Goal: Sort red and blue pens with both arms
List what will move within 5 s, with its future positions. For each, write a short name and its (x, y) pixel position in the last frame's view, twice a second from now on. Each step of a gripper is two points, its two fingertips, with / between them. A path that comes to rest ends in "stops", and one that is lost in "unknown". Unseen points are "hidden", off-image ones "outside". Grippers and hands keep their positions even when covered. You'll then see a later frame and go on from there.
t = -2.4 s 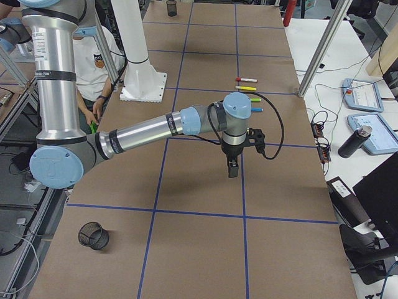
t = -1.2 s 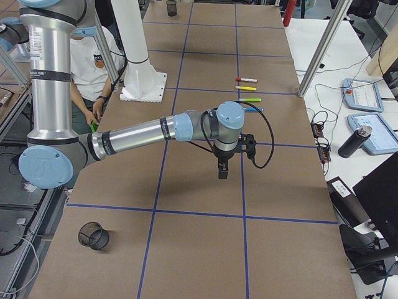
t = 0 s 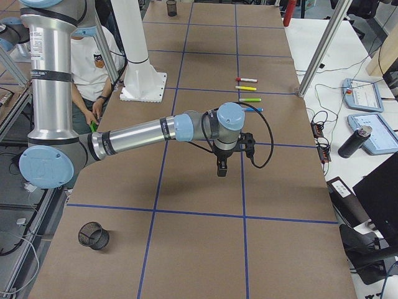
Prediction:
white marker with red cap: (246, 80) (246, 80) (246, 80) (246, 80) (246, 80) (246, 80) (246, 80) (246, 80) (246, 80) (246, 80) (243, 66)
robot's left gripper: (223, 2)/(220, 7) (228, 13)/(226, 17) (232, 31)/(231, 36) (239, 49)/(238, 56) (245, 65)/(245, 73) (248, 71)/(247, 79) (248, 75)/(247, 82) (247, 78)/(246, 84) (246, 79)/(246, 84) (245, 80)/(245, 84) (248, 79)/(248, 80)

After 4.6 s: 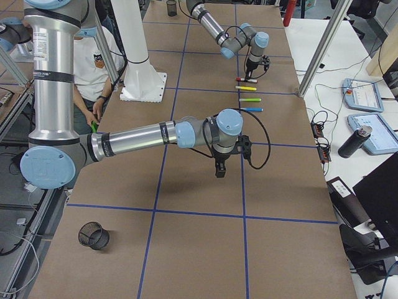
white marker with red cap: (246, 80) (242, 63) (237, 46) (233, 29) (221, 13) (215, 2) hidden hidden hidden hidden hidden
robot's left gripper: (245, 81)/(245, 84) (250, 77)/(250, 78) (244, 59)/(244, 60) (231, 31)/(231, 32) (219, 11)/(219, 12) (212, 2)/(212, 2) outside outside outside outside outside
robot's right gripper: (216, 155)/(218, 174) (217, 154)/(220, 173) (221, 151)/(224, 170) (224, 149)/(227, 167) stops

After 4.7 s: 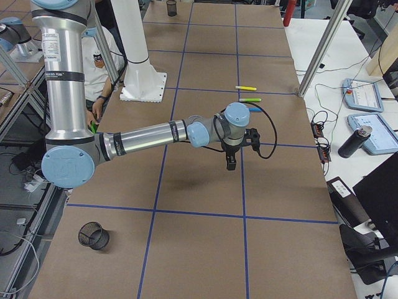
robot's left gripper: outside outside outside outside/(173, 1) outside outside outside (235, 4)/(235, 7) (236, 11)/(236, 14) stops
robot's right gripper: (227, 150)/(229, 168) (226, 150)/(229, 168) (226, 150)/(229, 168) (226, 151)/(229, 168) (226, 151)/(229, 168) (227, 147)/(228, 165) (231, 134)/(231, 150) (238, 111)/(238, 125) (249, 104)/(249, 116) (256, 104)/(257, 115) (254, 106)/(254, 116)

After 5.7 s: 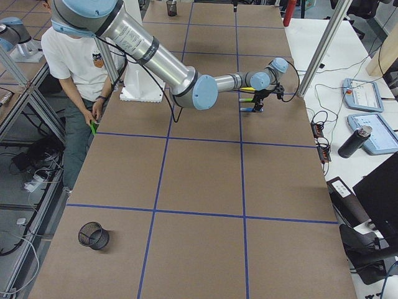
blue marker: (251, 110) (251, 110) (251, 110) (251, 110) (251, 110) (252, 110) (255, 109) (257, 111) (255, 119) (251, 136) (244, 158)
robot's right gripper: (252, 103)/(253, 112) (250, 107)/(251, 113) (249, 108)/(249, 112) (248, 108)/(249, 111) (247, 108)/(248, 112) (248, 109)/(248, 111) (253, 106)/(253, 109) (253, 112)/(253, 115) (250, 121)/(251, 124) (248, 141)/(249, 144) (237, 163)/(238, 167)

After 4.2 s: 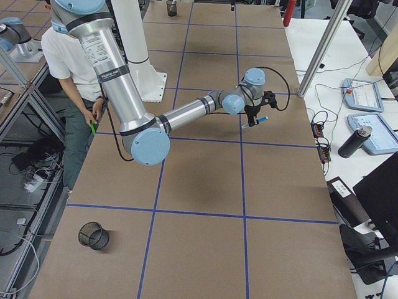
blue marker: (255, 122) (248, 144) (239, 165) (203, 177) (167, 189) (140, 200) (126, 208) (111, 217) (101, 223) (94, 226) (92, 230)
robot's right gripper: (250, 128)/(251, 130) (246, 151)/(247, 154) (228, 171)/(229, 174) (196, 186)/(197, 190) (162, 192)/(163, 197) (138, 198)/(138, 202) (122, 210)/(121, 215) (109, 217)/(108, 222) (103, 223)/(101, 227) (95, 224)/(93, 228) (95, 227)/(92, 232)

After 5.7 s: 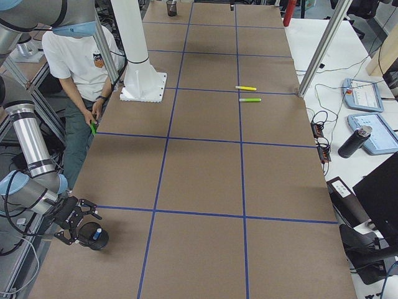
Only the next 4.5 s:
robot's left gripper: (231, 11)/(231, 14) (231, 11)/(231, 14) (231, 11)/(231, 14) (230, 11)/(230, 14) (232, 10)/(231, 13) (231, 7)/(229, 12) (228, 7)/(226, 12) (223, 7)/(222, 13) stops
robot's right gripper: (101, 222)/(89, 242) (127, 225)/(115, 250) (168, 230)/(161, 256) (211, 214)/(210, 239) (226, 186)/(226, 207) (218, 179)/(219, 198) (217, 180)/(219, 199) (222, 177)/(223, 195) stops

